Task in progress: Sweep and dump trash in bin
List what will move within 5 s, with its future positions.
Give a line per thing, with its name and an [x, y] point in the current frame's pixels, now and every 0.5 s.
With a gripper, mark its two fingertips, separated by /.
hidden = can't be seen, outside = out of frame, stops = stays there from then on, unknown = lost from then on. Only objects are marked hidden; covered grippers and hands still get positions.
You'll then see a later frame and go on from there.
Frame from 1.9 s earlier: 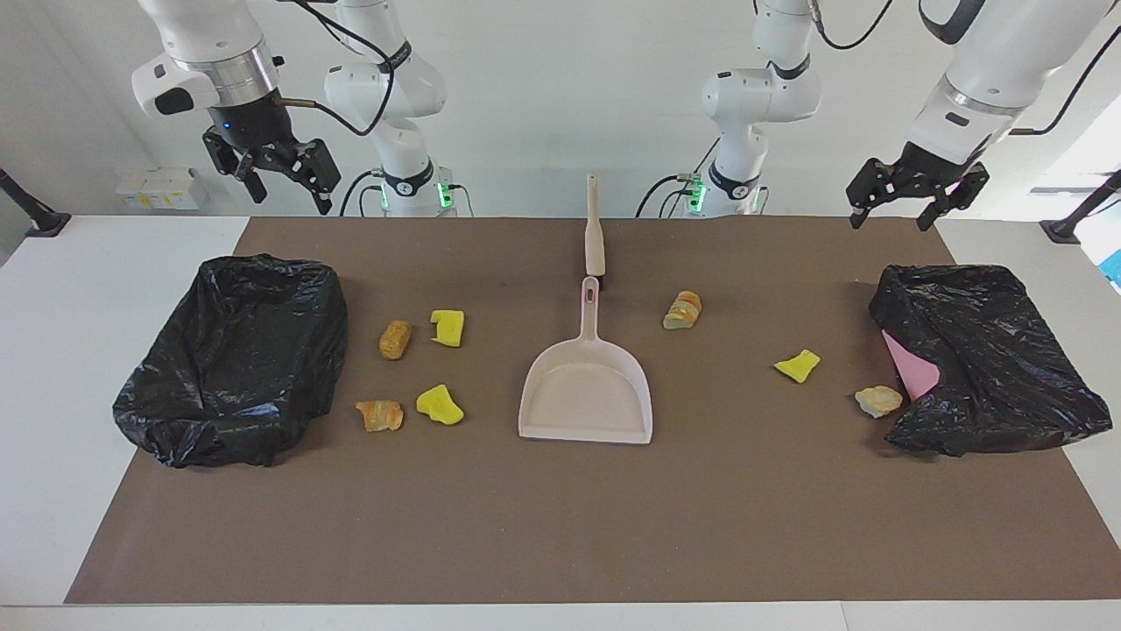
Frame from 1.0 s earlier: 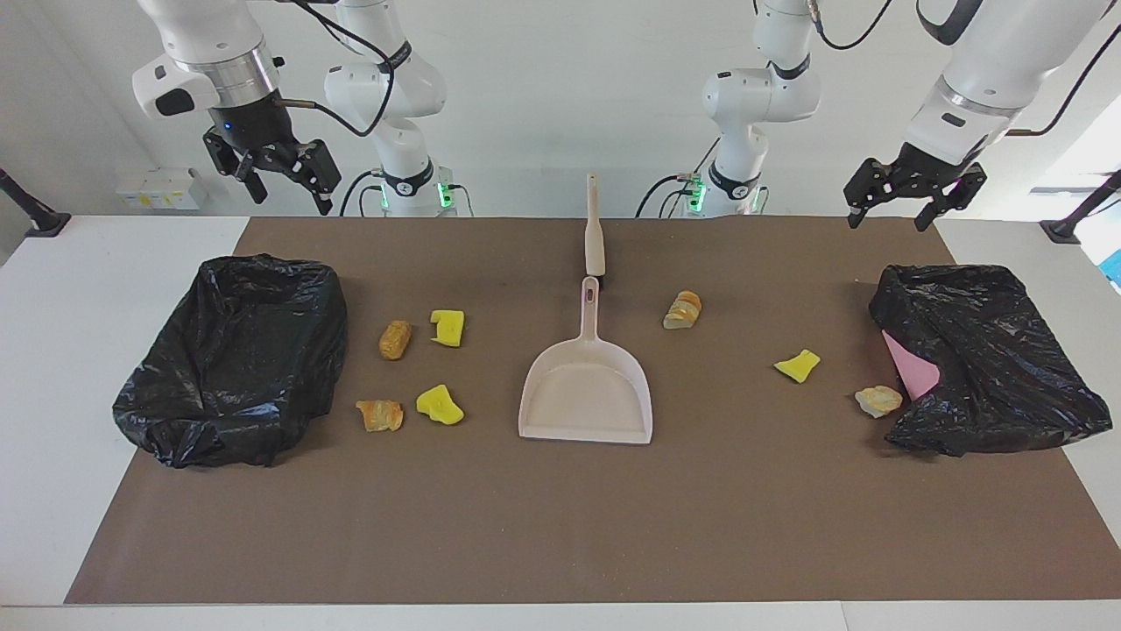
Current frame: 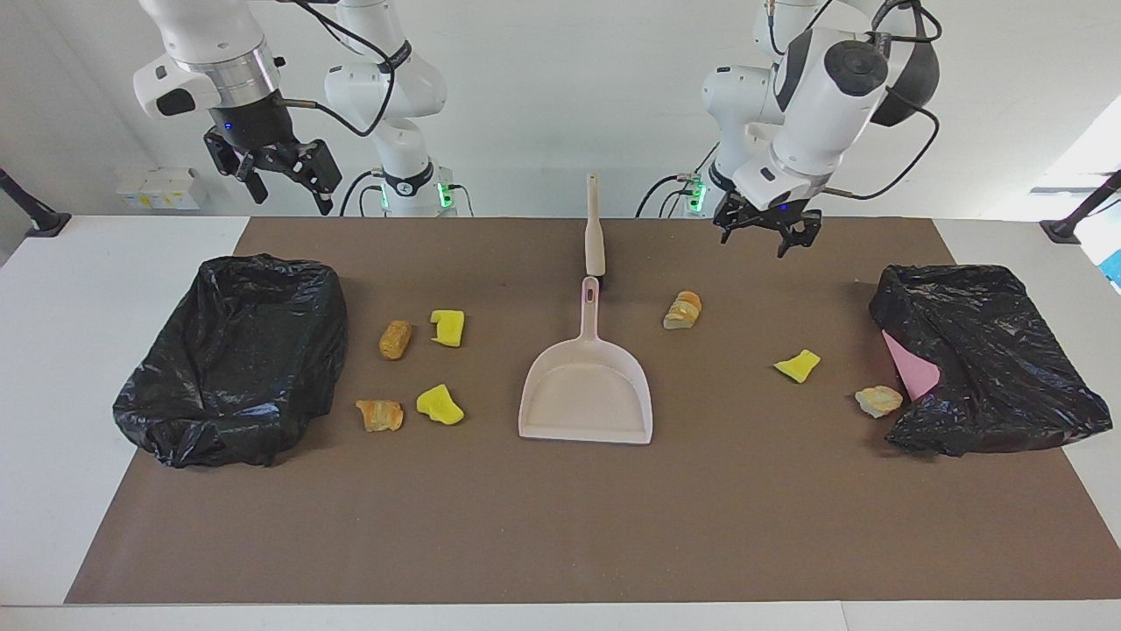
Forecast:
beige hand brush: [594, 233] [594, 233] [594, 233] [594, 233] hidden hidden [625, 233] [678, 258] [741, 297] [824, 333] [888, 361]
robot's left gripper: [726, 240]/[779, 253] [649, 234]/[696, 245] [587, 226]/[629, 234] [568, 212]/[606, 219] [568, 209]/[605, 214] [590, 212]/[600, 213] [609, 202]/[620, 202] [649, 223]/[660, 221] [712, 258]/[724, 255] [793, 296]/[806, 293] [864, 326]/[878, 324]
robot's right gripper: [264, 200]/[325, 211] [301, 222]/[364, 229] [395, 281]/[455, 287] [493, 311]/[548, 316] [552, 319]/[602, 322] [566, 318]/[612, 322] [573, 316]/[595, 318] stops

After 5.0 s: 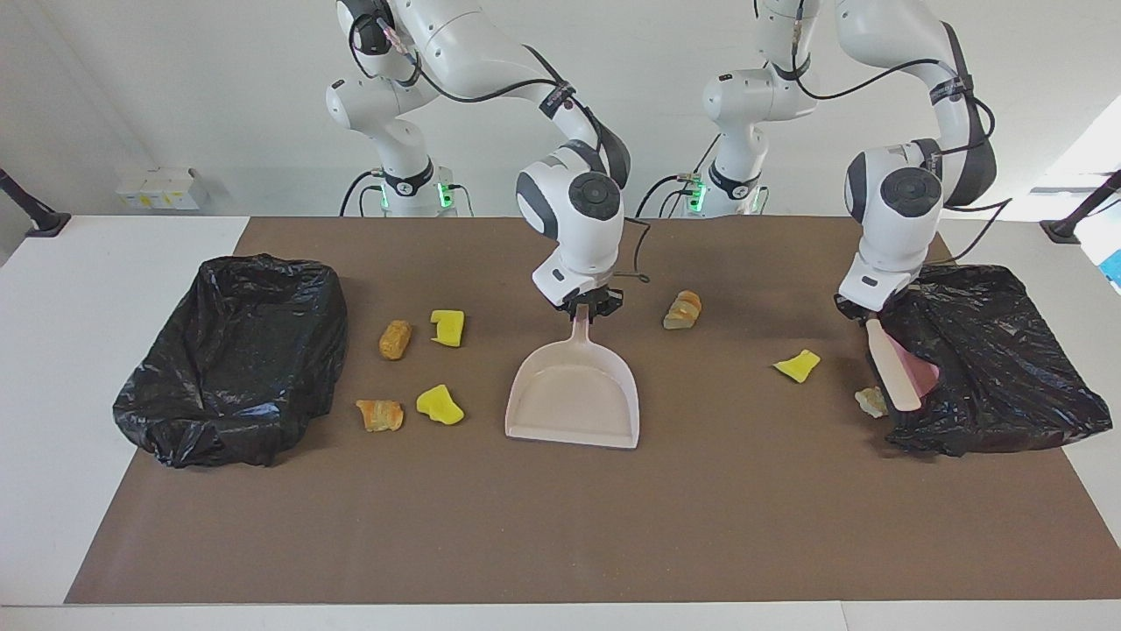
pale pink dustpan: [573, 387] [575, 389] [588, 393] [593, 394] [580, 389] [578, 389] [578, 389] [577, 388] [566, 378] [558, 371] [556, 370]
beige hand brush: [890, 359] [871, 375] [835, 364] [833, 358] [904, 373] [887, 391] [829, 381] [776, 354] [773, 337] [758, 327] [717, 330]
yellow sponge wedge: [797, 366] [797, 366] [777, 365] [762, 365] [762, 365] [762, 365] [762, 365] [736, 352] [736, 352] [725, 351] [687, 349]
pale bread piece: [878, 401] [879, 403] [881, 409] [883, 414] [883, 414] [875, 412] [820, 400] [748, 382] [748, 382] [740, 383] [707, 387]
robot's left gripper: [861, 322]/[875, 320] [847, 340]/[861, 339] [778, 328]/[791, 328] [798, 315]/[811, 314] [879, 341]/[893, 340] [867, 359]/[881, 359] [794, 342]/[807, 342] [761, 310]/[774, 312] [760, 294]/[772, 293] [730, 297]/[742, 295] [677, 306]/[688, 305]
robot's right gripper: [573, 319]/[589, 321] [569, 322]/[585, 323] [554, 334]/[569, 329] [530, 352]/[540, 341] [505, 358]/[513, 346] [504, 358]/[512, 346] [504, 358]/[512, 346] [504, 359]/[511, 347] [489, 374]/[490, 360] stops

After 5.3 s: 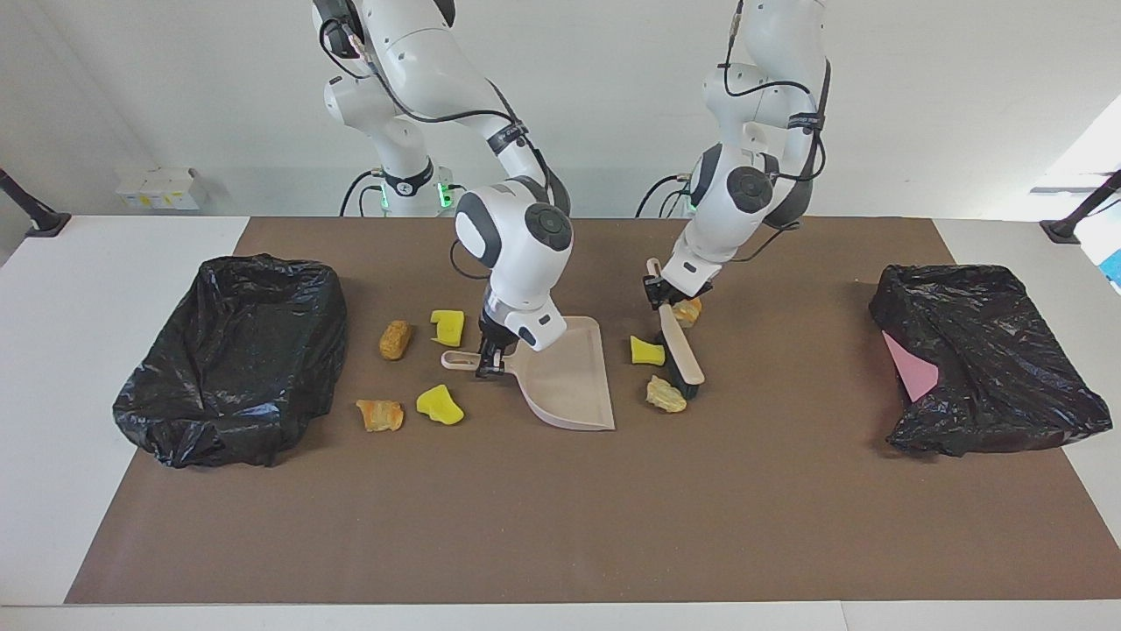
pale pink dustpan: [554, 372] [547, 377] [545, 379] [545, 379] [553, 372] [557, 352] [555, 347] [553, 347] [543, 351] [513, 358] [432, 349]
beige hand brush: [676, 337] [619, 337] [621, 319] [655, 293] [691, 270] [685, 284] [631, 316] [608, 320] [642, 309] [617, 283] [605, 274]
yellow sponge wedge: [646, 351] [588, 352] [564, 353] [561, 354] [567, 347] [571, 327] [568, 323] [562, 323] [559, 327] [530, 330] [453, 316]
pale bread piece: [664, 394] [599, 410] [572, 416] [569, 414] [578, 405] [583, 381] [581, 375] [563, 370] [555, 376] [524, 381] [436, 375]
orange striped croissant piece: [683, 310] [683, 310] [683, 310] [683, 310] [683, 310] [672, 316] [609, 347] [576, 346] [571, 350] [543, 356] [464, 349]
robot's left gripper: [635, 307]/[646, 307] [582, 305]/[594, 306] [598, 283]/[609, 283] [637, 257]/[647, 252] [661, 246]/[669, 240] [645, 274]/[655, 270] [602, 290]/[613, 290] [591, 297]/[602, 298] [626, 278]/[638, 278] [597, 249]/[608, 249] [584, 238]/[595, 238]
robot's right gripper: [476, 378]/[476, 364] [471, 382]/[472, 367] [470, 383]/[471, 369] [470, 383]/[471, 368] [489, 365]/[489, 351] [489, 347]/[489, 333] [488, 347]/[487, 333] [485, 348]/[485, 334] [477, 351]/[477, 337] [442, 349]/[445, 335] [329, 332]/[336, 317]

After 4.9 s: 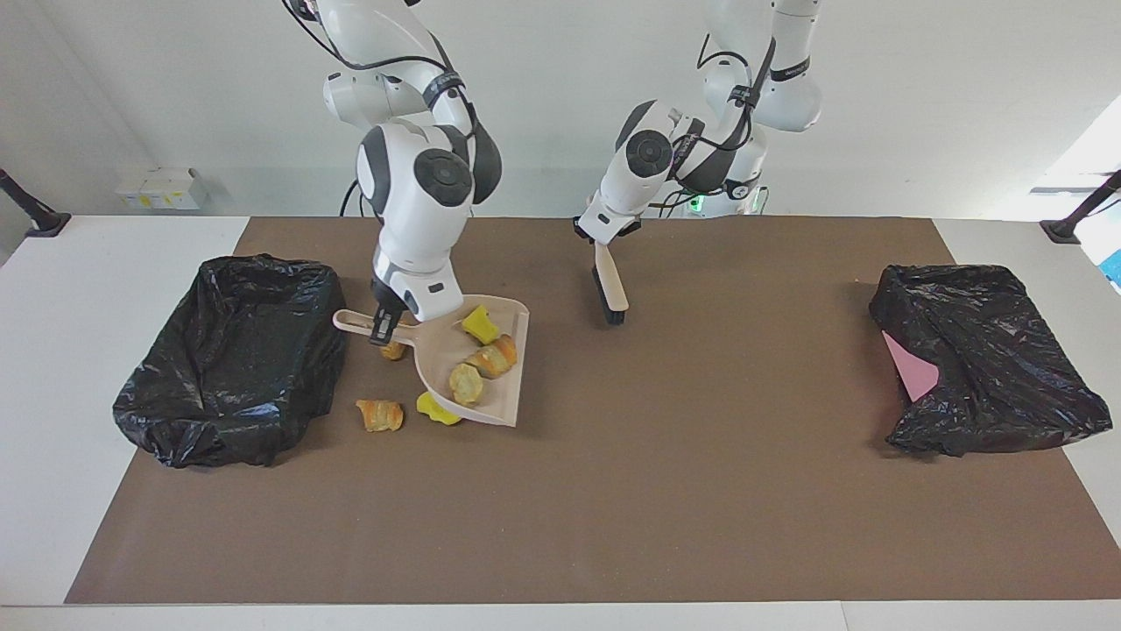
pale pink dustpan: [459, 358] [339, 321] [278, 307] [196, 295] [201, 286] [190, 293] [187, 289] [186, 283] [161, 262] [194, 263] [284, 301]
yellow sponge wedge: [480, 324] [363, 286] [304, 272] [224, 268] [224, 263] [222, 270] [226, 267] [261, 274] [262, 284] hidden hidden
pale bread piece: [466, 382] [335, 349] [272, 338] [203, 321] [237, 312] [235, 319] [240, 319] [266, 328] [263, 351] [259, 359] [259, 359]
orange striped croissant piece: [492, 358] [370, 321] [311, 309] [238, 298] [248, 286] [244, 296] [242, 296] [265, 302] [272, 304] [273, 305] hidden
robot's left gripper: [586, 239]/[597, 238] [571, 245]/[593, 244] [590, 266]/[630, 262] [658, 299]/[700, 297] [739, 315]/[784, 316] [797, 304]/[848, 306] [841, 271]/[895, 273] [868, 250]/[927, 250] [877, 241]/[937, 241] [885, 231]/[944, 230] [877, 221]/[935, 221]
robot's right gripper: [357, 339]/[363, 324] [225, 300]/[235, 284] [136, 293]/[147, 278] [87, 278]/[96, 264] [101, 274]/[103, 260] [91, 270]/[94, 257] [92, 252]/[98, 238] [70, 235]/[75, 221] [43, 208]/[51, 194] [129, 237]/[139, 223] [242, 286]/[255, 273]

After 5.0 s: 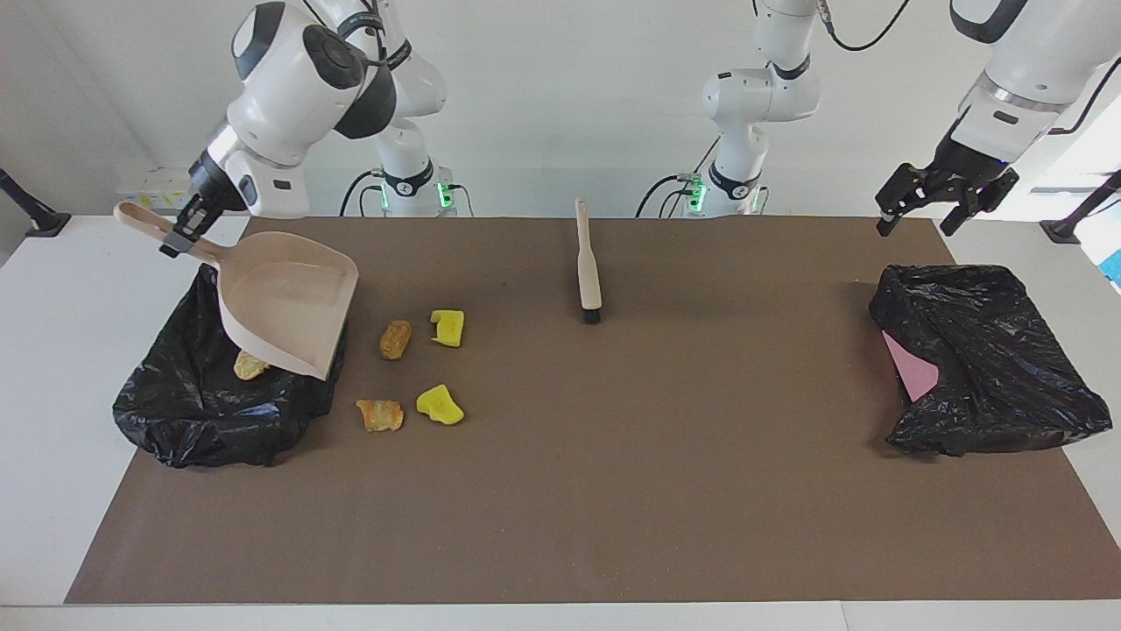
pale pink dustpan: [275, 296] [380, 354] [500, 427] [527, 426] [581, 429] [597, 424] [607, 421] stops
robot's left gripper: [878, 223]/[936, 222] [877, 214]/[938, 216] [876, 214]/[936, 216] [876, 213]/[936, 216] [876, 213]/[936, 215] [874, 212]/[934, 214] [871, 211]/[931, 215] [868, 211]/[928, 214] [867, 211]/[927, 214] [829, 220]/[891, 228] [748, 273]/[806, 281]
robot's right gripper: [233, 282]/[245, 269] [371, 316]/[387, 307] [448, 346]/[467, 342] [534, 352]/[551, 350] [568, 346]/[584, 346] [582, 350]/[598, 351] [593, 345]/[609, 345] [592, 343]/[615, 342] [578, 305]/[612, 304] [569, 224]/[615, 221] [562, 227]/[603, 224]

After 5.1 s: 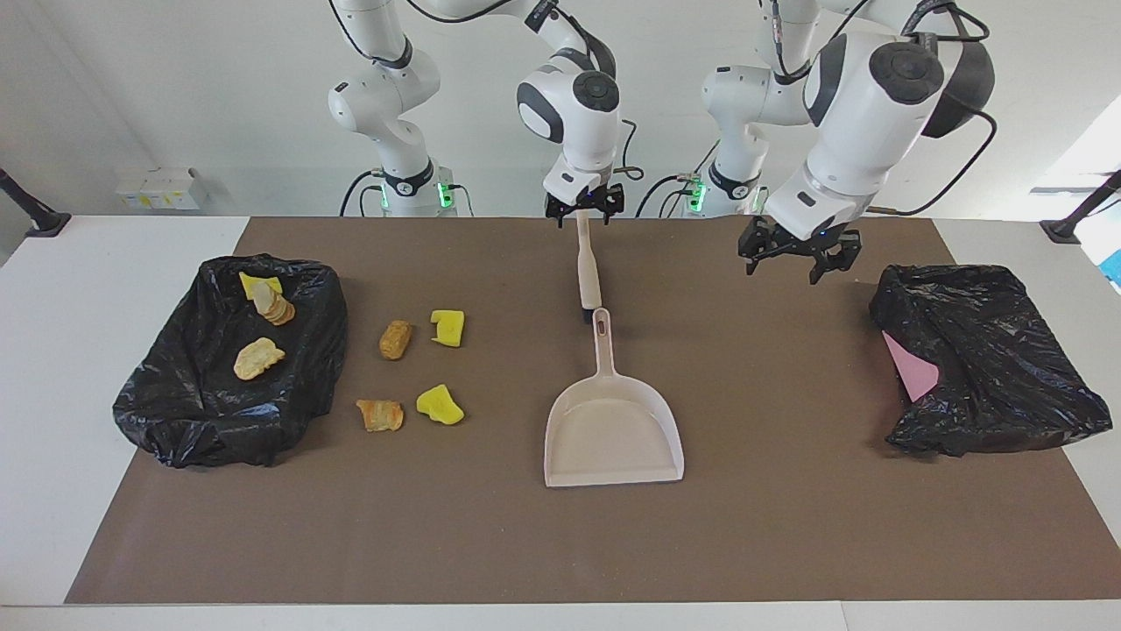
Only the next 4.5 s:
pale pink dustpan: [611, 422] [611, 422] [611, 422] [611, 422] [611, 422] [611, 422] [652, 414] [678, 409] [670, 380] [640, 348]
beige hand brush: [589, 268] [589, 268] [589, 268] [580, 260] [568, 252] [457, 275] [393, 283] [400, 292] [444, 315] [469, 327]
brown bread nugget: [396, 338] [396, 338] [396, 338] [396, 338] [396, 338] [396, 338] [396, 338] [402, 341] [447, 357] [479, 366]
notched yellow sponge piece: [448, 326] [448, 326] [448, 326] [448, 326] [448, 326] [448, 326] [448, 326] [448, 326] [475, 330] [497, 332]
robot's left gripper: [731, 282]/[788, 289] [640, 326]/[691, 329] [601, 335]/[651, 336] [586, 341]/[630, 343] [594, 347]/[619, 348] [603, 350]/[619, 351] [671, 335]/[688, 340] [717, 333]/[732, 342] [731, 330]/[740, 344] [704, 317]/[708, 331]
robot's right gripper: [562, 228]/[603, 226] [565, 228]/[598, 227] [577, 229]/[588, 228] [567, 216]/[579, 216] [505, 212]/[517, 215] [419, 242]/[430, 248] [407, 238]/[418, 243] [433, 254]/[444, 259] [469, 269]/[480, 273] [479, 283]/[491, 286]

